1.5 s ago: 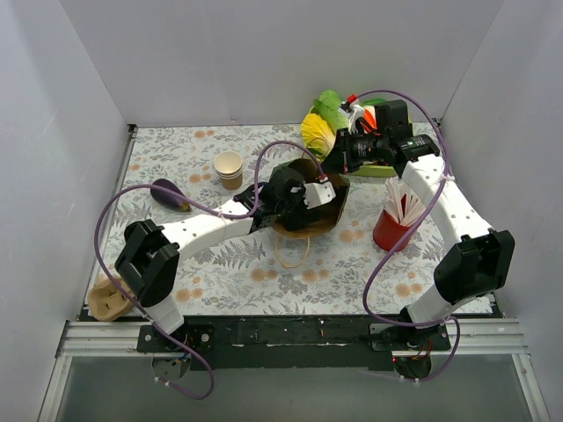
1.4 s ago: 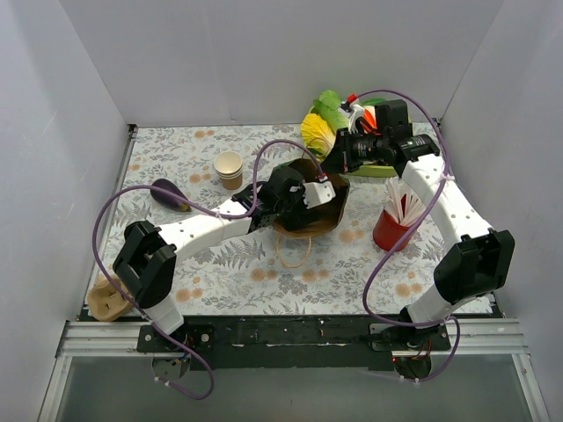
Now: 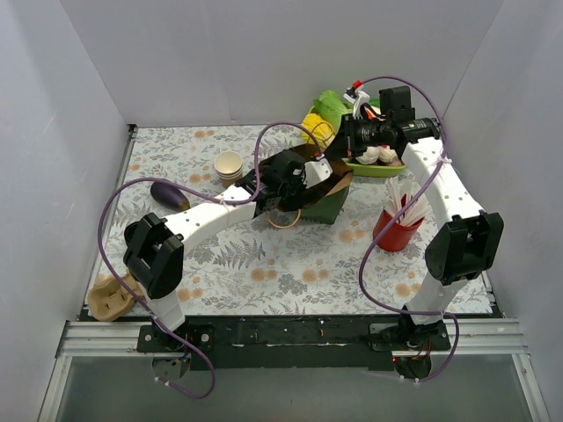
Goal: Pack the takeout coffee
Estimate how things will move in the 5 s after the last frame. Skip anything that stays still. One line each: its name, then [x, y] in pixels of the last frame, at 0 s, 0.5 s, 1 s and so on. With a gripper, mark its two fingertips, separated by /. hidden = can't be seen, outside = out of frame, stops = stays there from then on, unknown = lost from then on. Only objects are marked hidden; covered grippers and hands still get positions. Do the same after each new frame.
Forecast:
white wrapped straw: [410, 207] [410, 207] [410, 207] [410, 207] [410, 207] [410, 207] [410, 207] [410, 207] [410, 207] [411, 204] [407, 185]
robot's left gripper: [278, 168]/[294, 196] [287, 154]/[304, 183] [289, 145]/[309, 173] [298, 135]/[321, 162] [304, 127]/[329, 153] [295, 86]/[327, 111] [278, 75]/[312, 100] [270, 80]/[304, 105] stops
robot's right gripper: [324, 155]/[324, 155] [333, 151]/[333, 151] [335, 149]/[335, 149] [335, 148]/[336, 148] [329, 148]/[339, 148] [335, 132]/[352, 128] [396, 150]/[413, 145] [407, 176]/[419, 171] [406, 175]/[416, 171] [409, 175]/[412, 174] [421, 140]/[421, 140]

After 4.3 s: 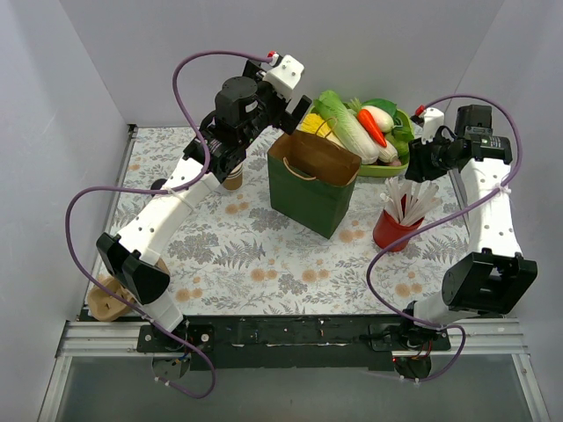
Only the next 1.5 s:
white wrapped straw: [410, 207] [412, 197] [397, 163] [382, 129]
robot's right gripper: [407, 176]/[415, 172] [413, 164]/[413, 164] [431, 111]/[431, 111] [431, 86]/[431, 86]

